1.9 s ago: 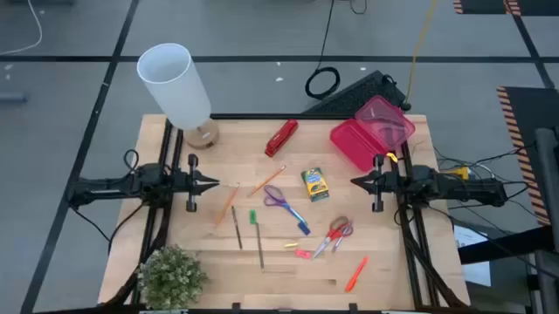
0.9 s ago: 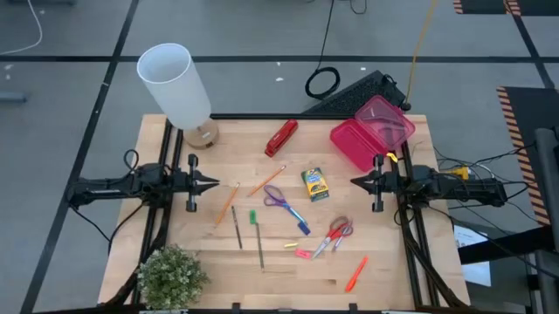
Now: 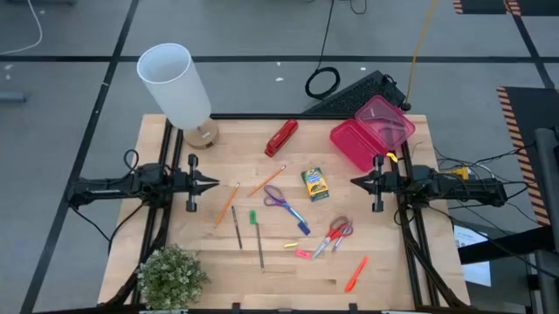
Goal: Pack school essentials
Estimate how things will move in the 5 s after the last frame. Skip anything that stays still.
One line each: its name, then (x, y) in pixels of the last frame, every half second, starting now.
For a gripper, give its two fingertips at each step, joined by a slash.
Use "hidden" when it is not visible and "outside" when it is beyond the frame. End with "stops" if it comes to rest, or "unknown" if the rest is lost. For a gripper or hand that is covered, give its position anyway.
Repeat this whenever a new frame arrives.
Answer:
robot's left gripper: (220, 182)/(220, 185) (220, 182)/(220, 185) (220, 182)/(220, 185) (220, 182)/(220, 184) (220, 182)/(220, 184) (220, 181)/(220, 183) (220, 181)/(220, 183) (217, 177)/(217, 179) (208, 165)/(208, 168) (231, 165)/(231, 168) (252, 171)/(252, 173)
robot's right gripper: (350, 183)/(350, 183) (350, 183)/(350, 183) (350, 183)/(350, 183) (350, 183)/(350, 183) (352, 181)/(352, 181) (357, 171)/(357, 171) (351, 167)/(351, 167) (346, 171)/(346, 171) (343, 174)/(343, 174) (342, 189)/(342, 189) (344, 219)/(344, 212)

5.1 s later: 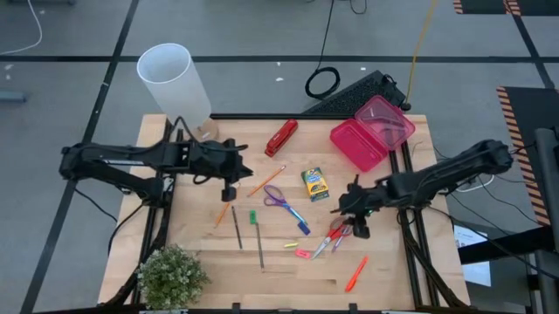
red-handled scissors: (334, 235) (334, 235) (331, 234) (329, 233) (327, 222) (334, 179) (349, 157) (357, 146) (359, 145) (358, 149) (357, 151)
robot's right gripper: (342, 225)/(341, 216) (341, 232)/(338, 223) (342, 232)/(340, 223) (341, 229)/(340, 225) (338, 218)/(337, 214) (342, 182)/(343, 179) (359, 163)/(362, 161) (373, 154)/(376, 152) (369, 155)/(372, 153) (368, 157)/(373, 153) (361, 156)/(367, 151)

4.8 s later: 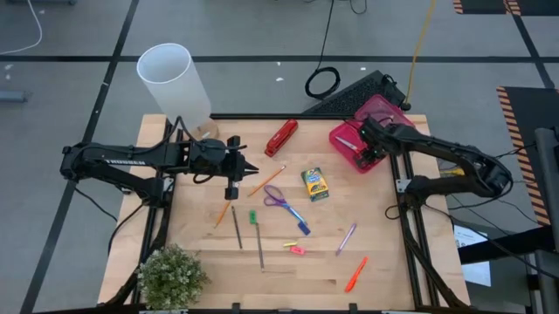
robot's left gripper: (259, 169)/(259, 172) (257, 186)/(257, 191) (269, 194)/(268, 203) (275, 193)/(273, 201) (273, 196)/(272, 200) (273, 191)/(273, 192) (266, 184)/(266, 187) (248, 172)/(248, 175) stops
robot's right gripper: (366, 156)/(373, 151) (345, 163)/(350, 156) (337, 172)/(340, 163) (338, 172)/(341, 163) (337, 171)/(339, 162) (319, 173)/(321, 164) (294, 186)/(296, 178) (269, 193)/(271, 185) (267, 196)/(267, 187) (270, 198)/(270, 189) (270, 196)/(271, 192)

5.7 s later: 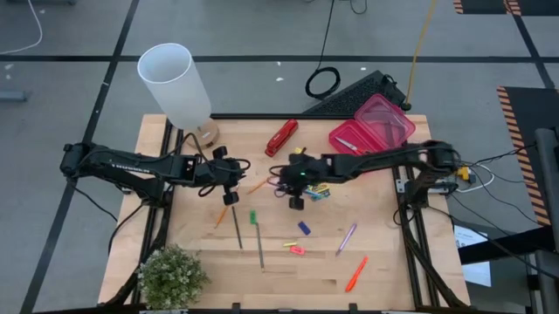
purple-handled scissors: (293, 188) (311, 181) (326, 179) (328, 181) (328, 181) (328, 181) (325, 179) (311, 171) (288, 169) (280, 180) (276, 186)
robot's left gripper: (245, 173)/(246, 176) (272, 175)/(274, 185) (311, 183)/(312, 200) (330, 180)/(330, 200) (335, 183)/(334, 196) (337, 187)/(336, 194) (331, 187)/(331, 190) (293, 167)/(293, 170) (266, 164)/(266, 167) (258, 179)/(257, 182) (255, 186)/(255, 188)
robot's right gripper: (279, 188)/(279, 184) (304, 177)/(304, 173) (324, 177)/(323, 172) (327, 182)/(327, 176) (328, 182)/(327, 176) (328, 182)/(327, 176) (325, 182)/(324, 174) (320, 181)/(321, 165) (308, 173)/(312, 158) (299, 189)/(299, 178) (293, 189)/(292, 185)

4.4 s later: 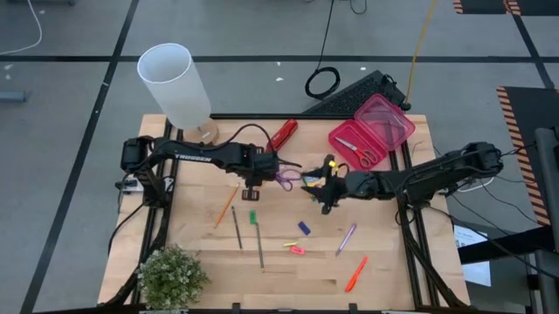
purple-handled scissors: (280, 179) (277, 185) (275, 186) (275, 186) (284, 185) (312, 166) (345, 151) (356, 151) stops
robot's left gripper: (260, 176)/(259, 179) (255, 185)/(255, 187) (255, 187)/(254, 189) (255, 187)/(254, 190) (255, 172)/(254, 187) (261, 172)/(261, 185) (269, 187)/(269, 198) (274, 187)/(273, 198) stops
robot's right gripper: (301, 186)/(302, 175) (294, 189)/(293, 184) (293, 185)/(293, 182) (294, 185)/(294, 184) (302, 188)/(301, 187) (329, 171)/(329, 170) (363, 156)/(363, 155) (375, 156)/(375, 156) (371, 152)/(370, 151) (371, 158)/(369, 151) (380, 149)/(381, 138)

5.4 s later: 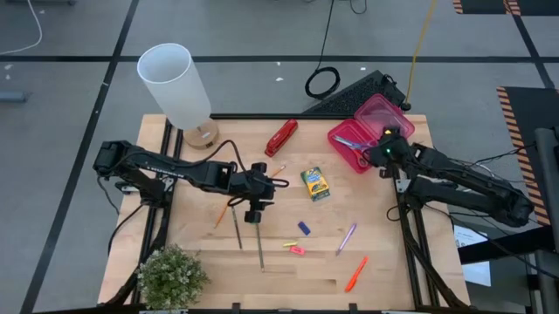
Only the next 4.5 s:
robot's left gripper: (275, 191)/(274, 203) (276, 190)/(274, 202) (277, 185)/(276, 196) (277, 190)/(276, 202) (279, 190)/(278, 201) (279, 190)/(278, 201) (279, 190)/(278, 201) (274, 189)/(274, 201) (261, 182)/(265, 194) (256, 173)/(261, 186)
robot's right gripper: (377, 151)/(378, 140) (364, 144)/(368, 134) (344, 135)/(345, 134) (363, 142)/(363, 141) (369, 150)/(369, 150) (367, 159)/(367, 159) (360, 152)/(360, 152) (333, 169)/(333, 169) (329, 178)/(329, 178) (330, 179)/(330, 179)

